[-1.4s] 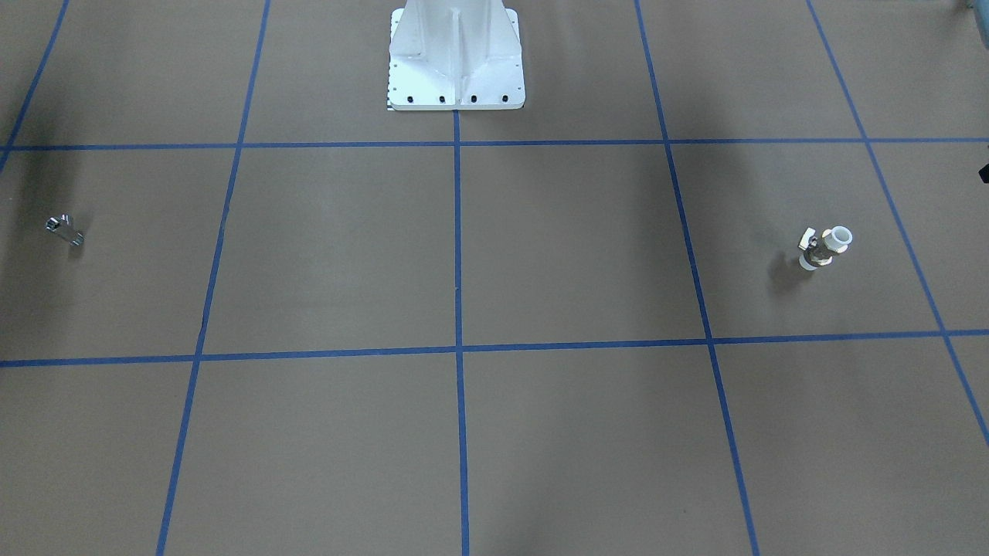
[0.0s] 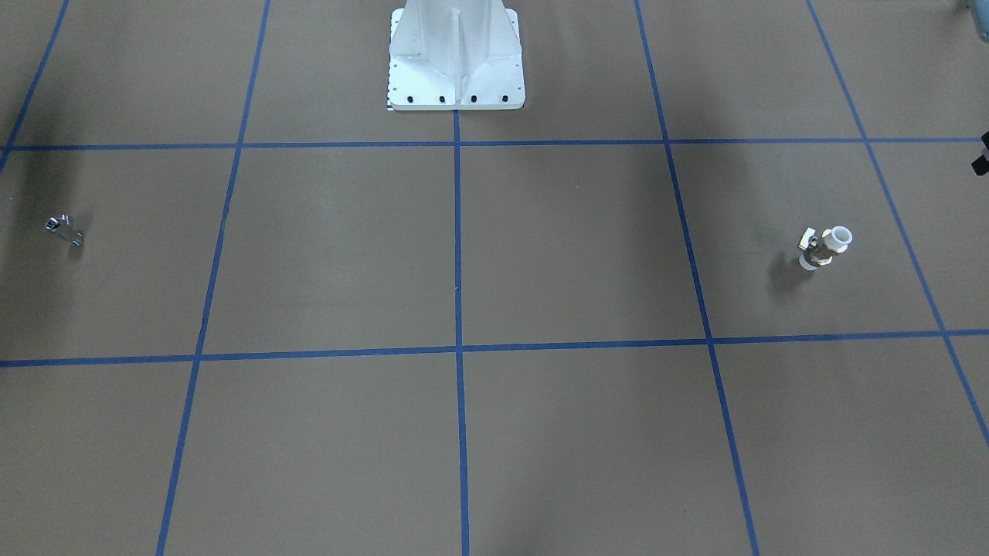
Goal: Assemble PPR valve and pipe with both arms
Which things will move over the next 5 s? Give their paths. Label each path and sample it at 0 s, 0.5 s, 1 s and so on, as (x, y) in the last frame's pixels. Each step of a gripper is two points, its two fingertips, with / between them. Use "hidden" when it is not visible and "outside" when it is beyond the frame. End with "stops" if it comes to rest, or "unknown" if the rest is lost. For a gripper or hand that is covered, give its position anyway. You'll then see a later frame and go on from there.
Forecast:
white PPR valve: (824, 249) (824, 249) (824, 249) (824, 249) (824, 249) (824, 249) (824, 249) (822, 249) (755, 252) (679, 256) (612, 260)
robot's left gripper: outside/(979, 172) outside/(946, 183) (905, 227)/(849, 227) (882, 240)/(827, 241) (877, 235)/(823, 235) (869, 235)/(818, 233) (862, 241)/(817, 238) (845, 243)/(824, 242) (822, 235)/(802, 233) (731, 253)/(709, 254) (591, 243)/(569, 245)

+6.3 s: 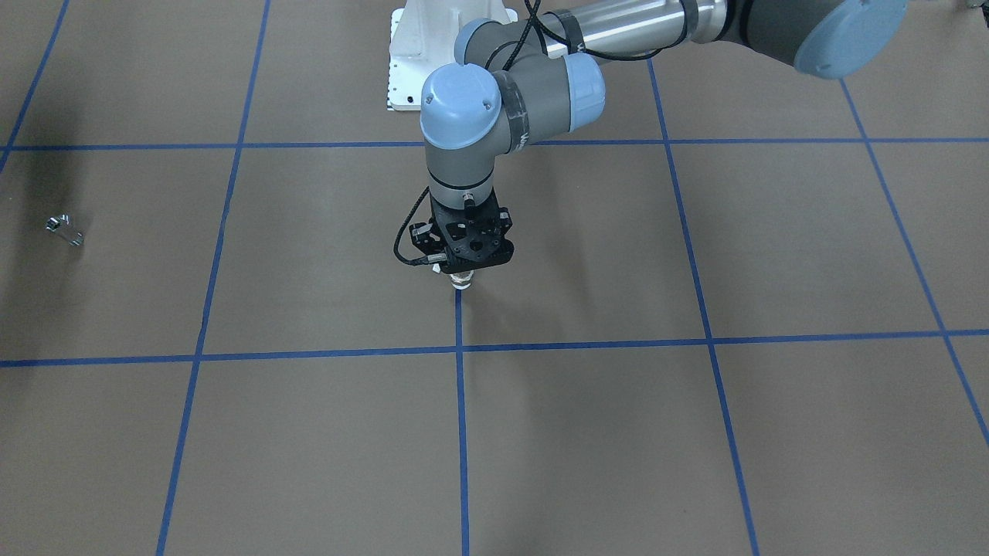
robot's left gripper: (474, 255)/(452, 259) (474, 256)/(452, 259) (473, 255)/(452, 259) (473, 254)/(451, 258) (479, 250)/(443, 257) (494, 239)/(440, 246) (592, 204)/(533, 204) (715, 198)/(655, 193) (747, 192)/(687, 186) stops
robot's right gripper: outside outside outside outside outside outside outside (82, 244)/(25, 247) (90, 221)/(38, 226) (81, 220)/(32, 225) (77, 225)/(36, 229)

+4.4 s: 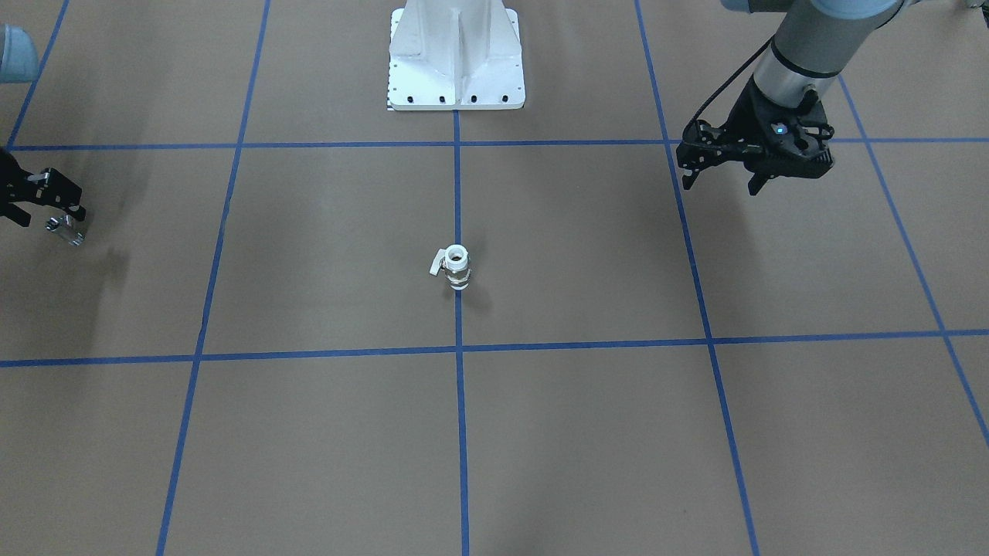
small metal pipe fitting: (65, 230) (65, 230) (67, 230) (74, 230) (96, 239) (154, 267) (266, 267) (385, 263) hidden hidden hidden
robot's right gripper: (83, 218)/(32, 224) (78, 225)/(35, 229) (74, 227)/(42, 230) (70, 230)/(54, 231) (90, 231)/(74, 234) (152, 265)/(135, 265) (288, 263)/(270, 262) (411, 261)/(393, 260) (460, 251)/(441, 249) stops

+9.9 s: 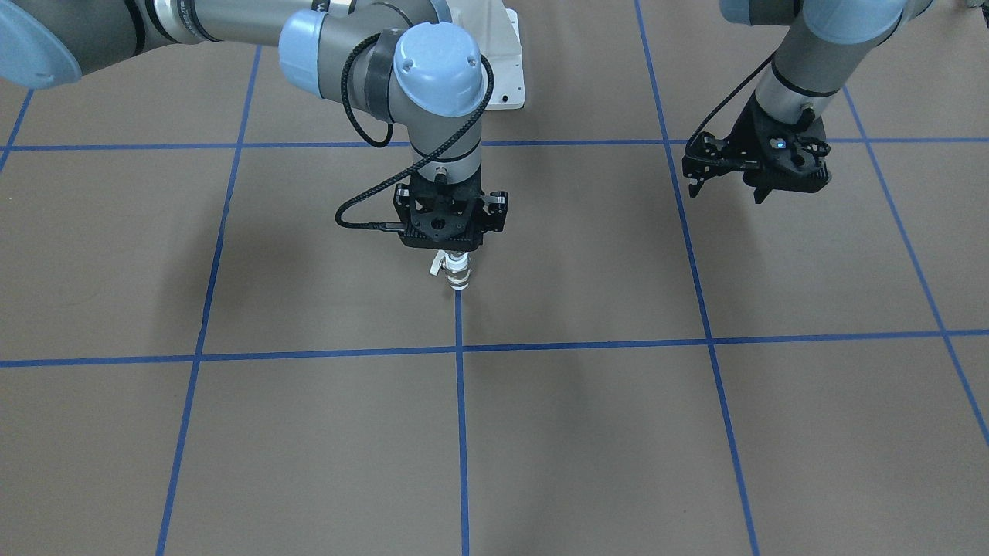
robot's left gripper: (753, 199)/(693, 193) (756, 198)/(696, 191) (785, 200)/(723, 192) (901, 194)/(834, 181) outside/(949, 151) outside/(973, 147) outside/(976, 146) outside/(977, 151) outside/(978, 152) outside/(982, 145) outside/(985, 147)
robot's right gripper: (478, 242)/(431, 238) (415, 220)/(352, 218) (299, 241)/(230, 244) (135, 259)/(61, 268) outside outside outside outside outside outside outside

